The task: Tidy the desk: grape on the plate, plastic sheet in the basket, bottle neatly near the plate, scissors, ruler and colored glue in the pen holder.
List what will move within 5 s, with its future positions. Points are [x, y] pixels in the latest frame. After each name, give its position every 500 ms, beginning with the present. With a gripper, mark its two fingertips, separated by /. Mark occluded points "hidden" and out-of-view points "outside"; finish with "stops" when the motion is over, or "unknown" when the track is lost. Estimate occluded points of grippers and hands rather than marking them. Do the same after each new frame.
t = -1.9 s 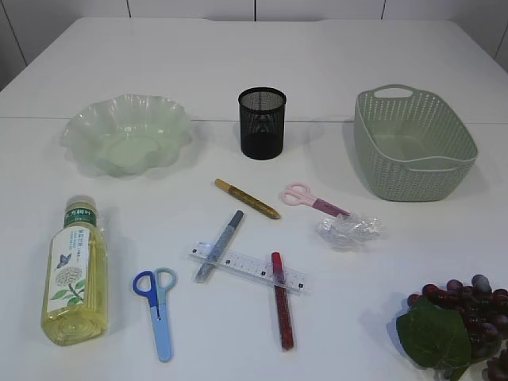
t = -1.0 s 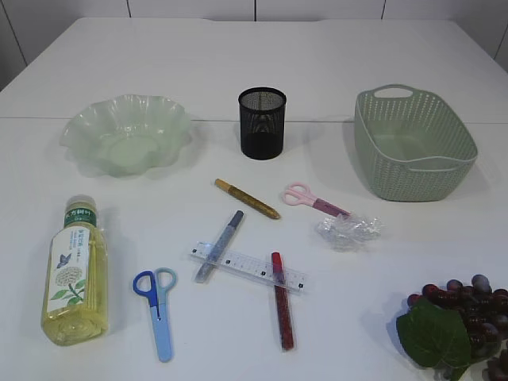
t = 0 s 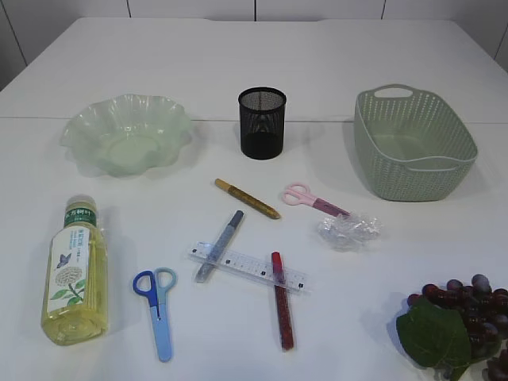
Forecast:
bunch of dark red grapes: [460, 328] [460, 328] [459, 328] [457, 328] [456, 328] [455, 326] [454, 325] [453, 325] [452, 323] [452, 307] [441, 261]
right gripper: outside outside outside outside outside outside [497, 327]/[491, 291] [491, 327]/[483, 294] [493, 321]/[485, 294] [503, 291]/[495, 267] [495, 236]/[486, 212]

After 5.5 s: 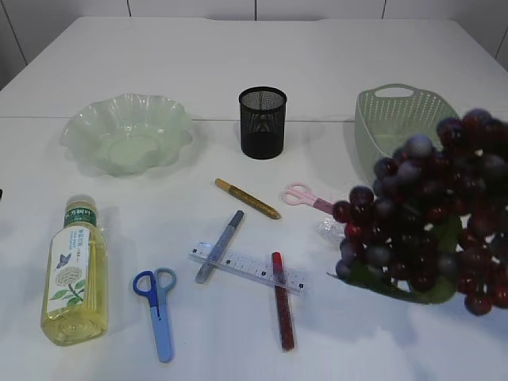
bunch of dark red grapes: [429, 214] [393, 135] [374, 110] [373, 112] [379, 119] [385, 127] [381, 129] [383, 133] [383, 135] [362, 115] [318, 92]
left gripper: [2, 195]/[0, 191] [25, 179]/[19, 171] [80, 129]/[64, 112] [200, 92]/[166, 72] [292, 57]/[254, 40] [354, 83]/[312, 63] [423, 124]/[368, 98] [430, 122]/[384, 101] [424, 128]/[391, 107] [411, 86]/[384, 67] [361, 51]/[343, 34]
right gripper: [486, 179]/[476, 155] [460, 89]/[448, 62] [444, 62]/[432, 34] [443, 65]/[431, 36] [446, 74]/[435, 45] [450, 84]/[439, 54] [448, 84]/[436, 55] [448, 83]/[436, 54] [451, 88]/[444, 53] [431, 148]/[447, 106] [422, 171]/[446, 129]

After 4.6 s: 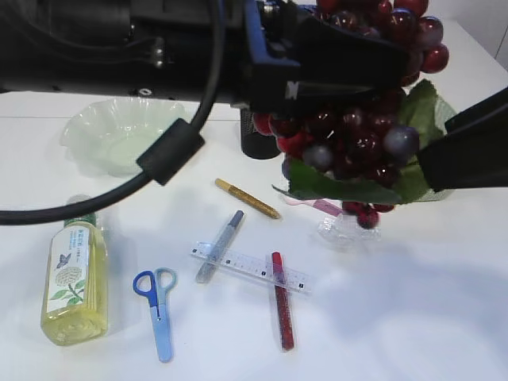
bunch of dark red grapes: [354, 107] [304, 87] [189, 64] [130, 65] [125, 90] [119, 116] [114, 128] stops
left gripper: [406, 67]/[381, 49] [344, 45]/[328, 29] [218, 22]/[204, 12] [150, 27]/[136, 20] [138, 57]/[124, 50] [127, 87]/[111, 81] [124, 67]/[127, 52] outside outside outside outside
right gripper: [422, 171]/[446, 129] [422, 171]/[446, 129] [458, 176]/[471, 150] [480, 180]/[487, 162] [486, 180]/[493, 164] [492, 181]/[499, 166] [495, 181]/[502, 167] [495, 181]/[502, 167] [495, 188]/[501, 174] [464, 197]/[465, 180] [433, 206]/[430, 186]

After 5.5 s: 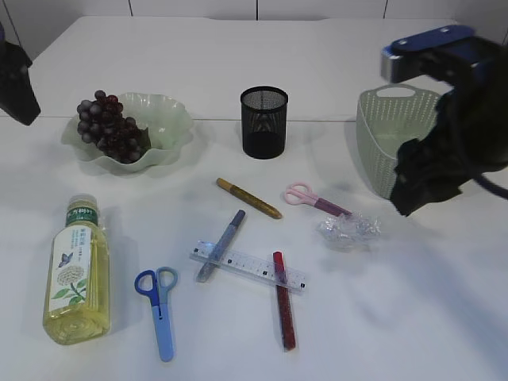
crumpled clear plastic sheet: [349, 231] [349, 231] [351, 232] [351, 233] [347, 228] [345, 212] [367, 147] [423, 99] [417, 146] [413, 157] [413, 160]
right gripper: [403, 214]/[395, 192] [339, 230]/[317, 204] [339, 243]/[311, 225] [334, 250]/[307, 235] [342, 242]/[312, 236] [350, 223]/[317, 223] [373, 155]/[339, 152] [434, 96]/[402, 90] [460, 107]/[418, 118] [471, 126]/[429, 132] [490, 151]/[446, 155]

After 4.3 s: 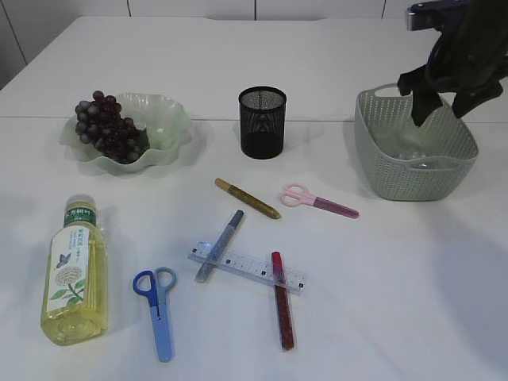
bottle of yellow tea: [76, 274] [76, 274] [76, 274] [76, 274] [76, 274] [76, 274] [74, 276] [74, 276] [70, 275] [61, 274] [44, 248]
left gripper: outside outside outside outside [94, 266]/[33, 286] [102, 268]/[38, 288] [102, 280]/[36, 297] [104, 293]/[37, 303] [99, 300]/[31, 302] [84, 303]/[19, 295] [59, 285]/[14, 269]
right gripper: [459, 117]/[418, 125] [486, 138]/[442, 142] [494, 168]/[452, 173] [502, 199]/[462, 204] [506, 222]/[469, 228] [506, 222]/[468, 228] [506, 222]/[468, 227] [506, 222]/[467, 227] stops

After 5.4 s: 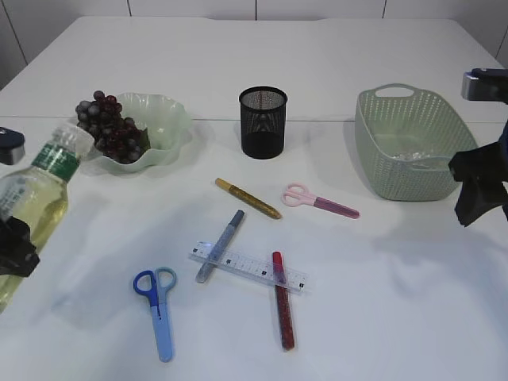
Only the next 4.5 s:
bottle of yellow tea: [27, 218] [27, 168] [36, 126] [60, 118] [85, 144] [105, 164] [110, 164] [108, 166] stops
left gripper: [33, 264]/[11, 238] [61, 214]/[34, 200] [83, 169]/[46, 162] [110, 160]/[72, 153] [124, 179]/[88, 171] [137, 193]/[102, 184] [142, 189]/[103, 181] [137, 169]/[91, 160] [126, 133]/[76, 123] [88, 75]/[42, 63]
right gripper: [506, 222]/[464, 226] [506, 223]/[462, 226] [506, 223]/[462, 226] [506, 223]/[462, 227] [506, 224]/[463, 227] [506, 224]/[463, 227] [506, 224]/[463, 227] [506, 225]/[464, 229] [506, 227]/[466, 231] [506, 232]/[470, 237]

